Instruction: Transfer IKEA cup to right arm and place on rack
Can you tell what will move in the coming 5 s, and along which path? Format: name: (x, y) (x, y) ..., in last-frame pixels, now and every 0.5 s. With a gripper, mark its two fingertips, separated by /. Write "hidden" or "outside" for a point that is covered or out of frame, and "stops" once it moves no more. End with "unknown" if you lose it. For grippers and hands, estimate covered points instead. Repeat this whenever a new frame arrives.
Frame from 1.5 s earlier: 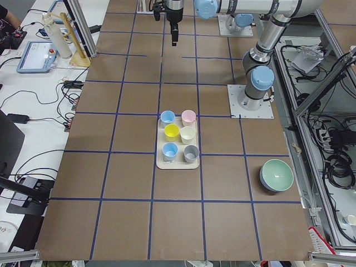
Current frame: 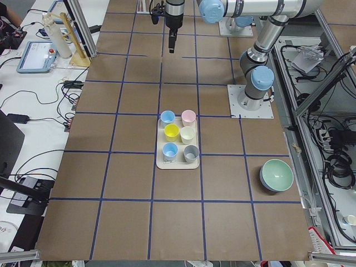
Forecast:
robot's left gripper: (171, 57)/(174, 45) (170, 74)/(176, 62) (178, 107)/(186, 93) (183, 126)/(190, 113) (183, 137)/(189, 124) (183, 141)/(189, 129) (185, 143)/(191, 132) (186, 143)/(191, 133) (187, 143)/(191, 135) (188, 141)/(189, 139) (189, 140)/(189, 139)

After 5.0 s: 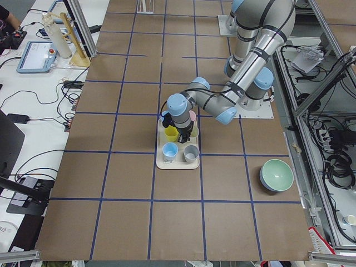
cream plastic cup: (191, 132) (187, 102) (183, 73) (178, 41) (170, 5) hidden hidden hidden hidden hidden hidden
robot's left gripper: (189, 140)/(189, 139) (191, 129)/(192, 129) (189, 95)/(189, 94) (177, 50)/(177, 50) (172, 13)/(172, 13) outside outside outside stops

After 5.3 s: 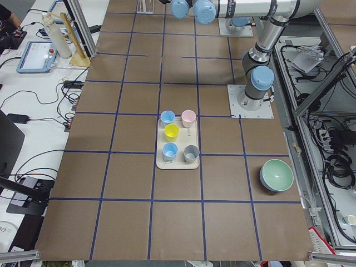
robot's left gripper: outside outside outside outside (178, 14)/outside (175, 37)/(172, 22) (174, 46)/(172, 34) (174, 44)/(174, 33) stops

